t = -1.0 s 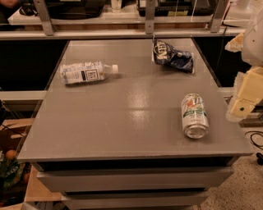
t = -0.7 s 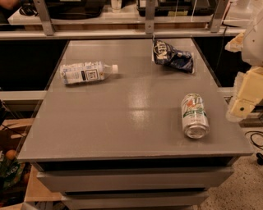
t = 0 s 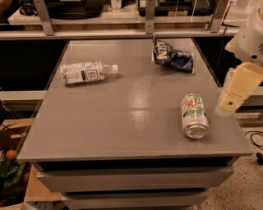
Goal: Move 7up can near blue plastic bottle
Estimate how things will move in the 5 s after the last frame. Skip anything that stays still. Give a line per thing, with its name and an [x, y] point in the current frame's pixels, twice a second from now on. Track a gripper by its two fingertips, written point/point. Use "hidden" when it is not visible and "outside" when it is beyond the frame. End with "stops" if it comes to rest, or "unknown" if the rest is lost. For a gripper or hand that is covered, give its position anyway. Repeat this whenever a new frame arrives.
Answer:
silver and green 7up can: [194, 116] [194, 116] [194, 116] [194, 116] [194, 116] [193, 116] [187, 118] [183, 107] [179, 98] [177, 98] [162, 95]
robot gripper: [222, 114]/[226, 48] [197, 109]/[217, 58] [175, 107]/[210, 69] [165, 111]/[215, 90] [160, 116]/[213, 106] [162, 121]/[207, 115] [171, 121]/[198, 114] [168, 114]/[193, 102] [165, 107]/[186, 92] [163, 108]/[184, 92] [150, 106]/[168, 88]

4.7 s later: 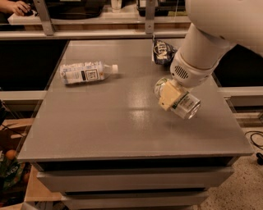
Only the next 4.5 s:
silver and green 7up can: [177, 98] [155, 94] [133, 89] [114, 84] [102, 80] [98, 78] [96, 79] [96, 81] [97, 83] [98, 85]
robot gripper: [163, 108]/[184, 93] [144, 105]/[160, 86] [124, 102]/[135, 81] [106, 97]/[115, 76] [95, 92]/[102, 71] [91, 90]/[99, 70] [89, 90]/[98, 70] [86, 92]/[100, 69] [81, 97]/[105, 63] [78, 100]/[108, 59]

